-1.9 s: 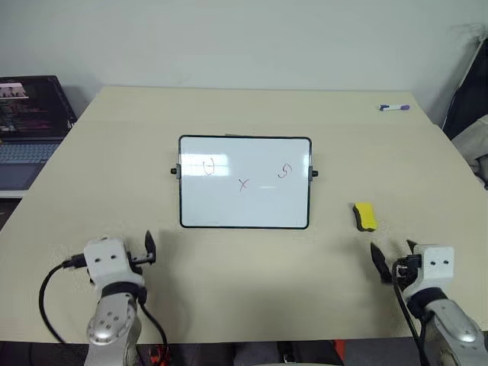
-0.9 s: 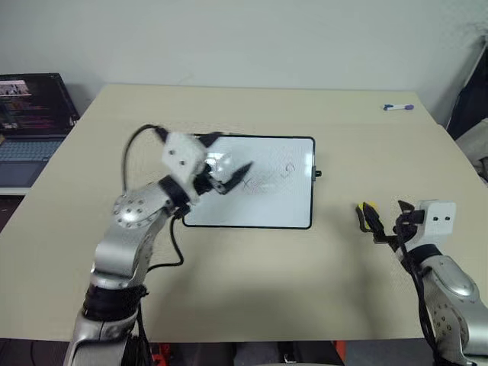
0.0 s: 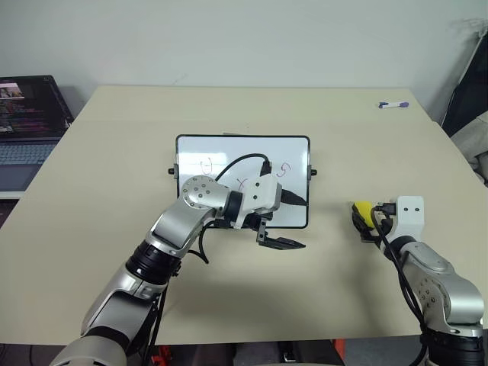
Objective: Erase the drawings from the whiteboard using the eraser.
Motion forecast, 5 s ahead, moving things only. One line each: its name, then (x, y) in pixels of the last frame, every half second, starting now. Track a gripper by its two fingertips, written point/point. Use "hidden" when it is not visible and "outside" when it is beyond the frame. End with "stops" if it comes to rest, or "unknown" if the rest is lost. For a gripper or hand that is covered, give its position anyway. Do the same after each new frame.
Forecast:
yellow and black eraser: (364, 217) (366, 215) (363, 210) (338, 198) (306, 189) (290, 183) (291, 181) (300, 185) (295, 201) (291, 213) (267, 189)
left gripper: (307, 204)/(306, 246) (307, 207)/(305, 248) (289, 210)/(292, 248) (254, 199)/(269, 230) (251, 200)/(267, 230) (251, 202)/(268, 232) (253, 205)/(270, 235) (247, 208)/(265, 237) (217, 211)/(240, 234) (192, 211)/(220, 230) (194, 207)/(222, 226)
right gripper: (353, 211)/(379, 205) (355, 205)/(373, 204) (350, 201)/(368, 200) (322, 194)/(341, 190) (295, 190)/(308, 180) (281, 188)/(292, 174) (282, 185)/(292, 172) (291, 189)/(301, 176) (280, 202)/(294, 191) (271, 213)/(288, 204) (254, 192)/(265, 179)

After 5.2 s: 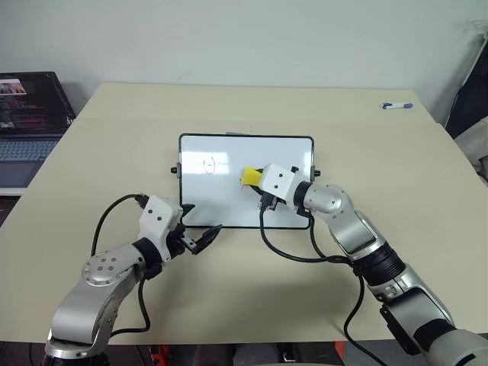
yellow and black eraser: (257, 179) (255, 175) (252, 179) (252, 183) (252, 179) (252, 183) (261, 179) (271, 183) (282, 193) (257, 179) (231, 166)
left gripper: (195, 205)/(223, 225) (197, 210)/(223, 230) (198, 212)/(223, 231) (200, 212)/(225, 232) (201, 211)/(227, 231) (203, 213)/(228, 233) (192, 208)/(219, 227) (179, 204)/(208, 221) (165, 199)/(196, 212) (158, 196)/(190, 207) (151, 192)/(185, 202)
right gripper: (247, 184)/(256, 169) (247, 181)/(252, 165) (245, 186)/(248, 170) (244, 190)/(247, 174) (243, 186)/(247, 170) (244, 191)/(247, 175) (249, 184)/(257, 170) (254, 185)/(268, 173) (264, 194)/(280, 183) (242, 182)/(256, 169) (221, 170)/(231, 156)

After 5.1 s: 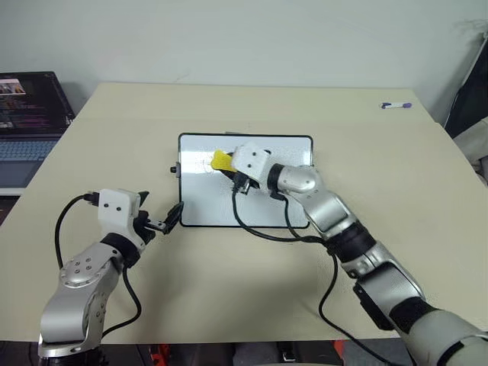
yellow and black eraser: (226, 163) (220, 162) (216, 161) (213, 154) (213, 161) (214, 165) (212, 179) (214, 173) (225, 163) (304, 180) (353, 204)
left gripper: (149, 191)/(184, 201) (163, 194)/(194, 207) (176, 199)/(205, 215) (179, 204)/(207, 219) (181, 205)/(208, 221) (181, 204)/(209, 220) (185, 203)/(212, 220) (186, 203)/(213, 220) (193, 201)/(220, 219) (242, 186)/(261, 215) (299, 190)/(307, 228)
right gripper: (217, 168)/(226, 153) (213, 167)/(218, 153) (210, 167)/(214, 152) (208, 161)/(211, 145) (208, 168)/(211, 152) (207, 173)/(211, 157) (204, 188)/(208, 171) (205, 181)/(209, 164) (213, 170)/(223, 154) (287, 178)/(306, 172) (340, 198)/(359, 195)

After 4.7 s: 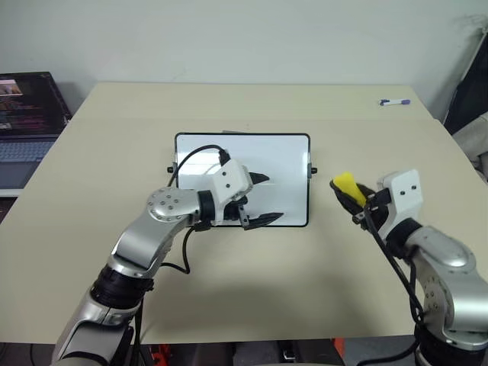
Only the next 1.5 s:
yellow and black eraser: (348, 190) (357, 213) stops
left gripper: (270, 178)/(284, 213) (319, 197)/(322, 237) (320, 208)/(322, 246) (217, 187)/(245, 202)
right gripper: (330, 183)/(352, 182) (346, 207)/(364, 204) (340, 203)/(369, 198) (319, 220)/(352, 210)

